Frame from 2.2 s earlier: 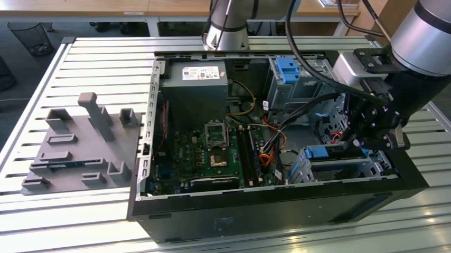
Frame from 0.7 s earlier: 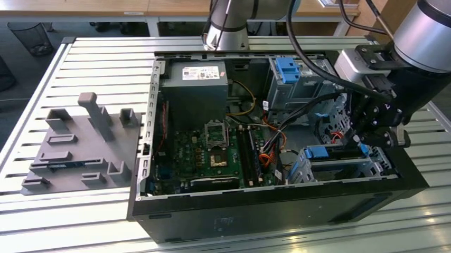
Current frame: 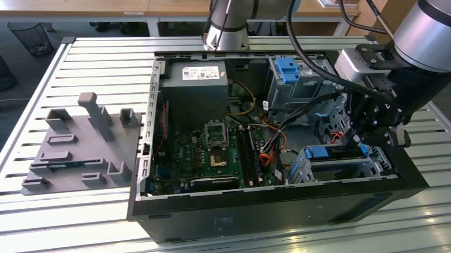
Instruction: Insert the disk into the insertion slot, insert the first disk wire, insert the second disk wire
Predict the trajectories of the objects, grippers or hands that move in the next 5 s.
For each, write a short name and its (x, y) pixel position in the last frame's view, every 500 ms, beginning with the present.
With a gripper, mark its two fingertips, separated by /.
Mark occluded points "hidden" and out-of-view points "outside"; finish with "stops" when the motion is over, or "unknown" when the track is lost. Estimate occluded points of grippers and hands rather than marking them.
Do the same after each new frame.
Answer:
gripper: (348, 143)/(348, 143) (347, 143)/(347, 143) (344, 143)/(345, 143) (342, 142)/(342, 142) (342, 138)/(342, 138) (337, 137)/(337, 138) (333, 133)/(333, 133) (328, 128)/(328, 128) (324, 124)/(324, 124) (322, 121)/(322, 121) (319, 114)/(321, 120)

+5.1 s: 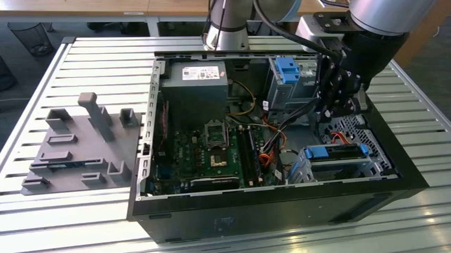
gripper: (318, 113)/(321, 120) (318, 114)/(322, 122) (318, 117)/(323, 125) (319, 117)/(323, 126) (321, 120)/(323, 123) (322, 121)/(324, 124) (324, 124)/(326, 128) (323, 124)/(327, 131) (325, 127)/(326, 129) stops

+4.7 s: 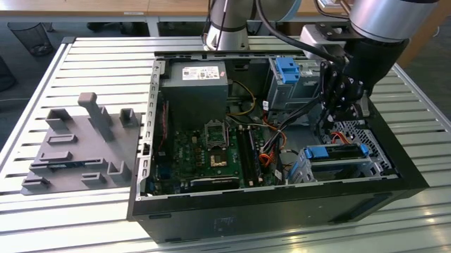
gripper: (323, 124)/(324, 126) (325, 128)/(326, 130) (327, 134)/(328, 137) (327, 135)/(328, 138) (329, 138)/(330, 140) (331, 142)/(332, 144) (333, 142)/(334, 144) stops

